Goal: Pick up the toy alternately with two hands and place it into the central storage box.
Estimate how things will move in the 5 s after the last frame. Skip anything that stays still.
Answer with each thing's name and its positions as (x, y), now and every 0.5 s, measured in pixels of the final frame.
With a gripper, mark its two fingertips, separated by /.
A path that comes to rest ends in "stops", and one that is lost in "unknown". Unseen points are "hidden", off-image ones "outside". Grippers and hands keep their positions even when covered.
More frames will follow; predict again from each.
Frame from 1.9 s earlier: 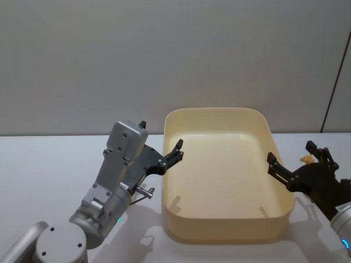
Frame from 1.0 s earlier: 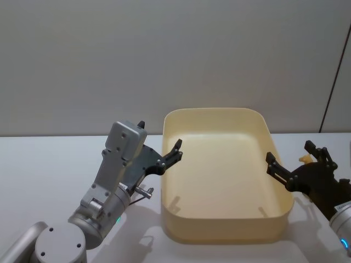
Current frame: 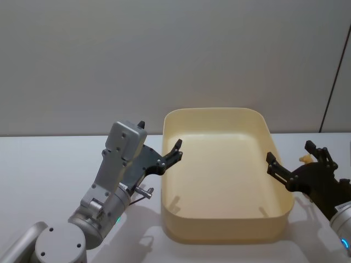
black toy panther: (349, 197) (349, 197) (349, 197) (349, 197) (349, 197) (344, 192) (339, 185) (331, 176) (315, 158) (279, 153) (225, 194)
robot's right gripper: (270, 154)/(306, 142) (290, 159)/(327, 146) (323, 174)/outside (348, 196)/outside (341, 199)/outside (337, 197)/outside (336, 191)/(347, 187) (324, 178)/(334, 173) (307, 161)/(316, 154) (270, 152)/(279, 145) (244, 154)/(263, 139)

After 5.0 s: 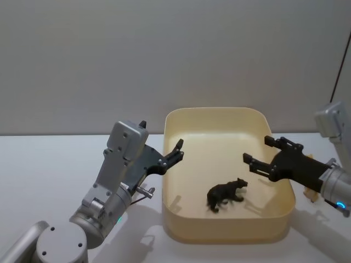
yellow toy lioness: (312, 179) (312, 179) (312, 179) (312, 179) (312, 179) (310, 178) (305, 177) (302, 166) (296, 145) (283, 123) (264, 141)
robot's right gripper: (244, 154)/(263, 139) (261, 154)/(286, 135) (306, 158)/(335, 141) (326, 179)/outside (315, 185)/(343, 170) (293, 184)/(318, 170) (290, 181)/(304, 173) (293, 173)/(302, 167) (290, 144)/(300, 137) (276, 127)/(285, 120) (244, 139)/(255, 129)

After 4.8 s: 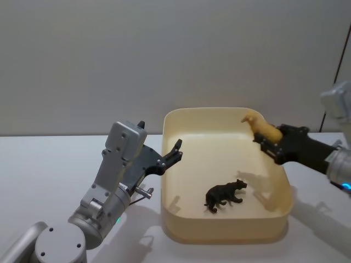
yellow toy lioness: (264, 130) (263, 159) (263, 188) (262, 205) stops
orange toy tiger: hidden hidden hidden hidden hidden (128, 182) (128, 182) (128, 182) (128, 182) (128, 181) (128, 164)
robot's left gripper: (141, 125)/(176, 142) (141, 125)/(176, 142) (141, 125)/(176, 142) (141, 125)/(176, 142) (125, 127)/(163, 142) (112, 142)/(149, 155) (106, 159)/(141, 169) (106, 170)/(139, 179) (110, 175)/(136, 182) (118, 179)/(128, 181) (118, 173)/(128, 176)
robot's right gripper: (257, 134)/(265, 127) (233, 144)/(250, 128) (252, 140)/(276, 120) (282, 132)/(310, 114) (291, 129)/(320, 112) (294, 128)/(323, 112) stops

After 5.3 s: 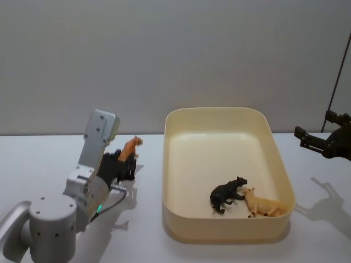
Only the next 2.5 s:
orange toy tiger: (128, 153) (138, 116) (163, 99) (187, 104) (193, 127) (194, 156)
robot's left gripper: (116, 154)/(126, 157) (127, 115)/(137, 118) (154, 96)/(164, 100) (179, 99)/(187, 107) (188, 102)/(201, 119) (187, 99)/(207, 130)

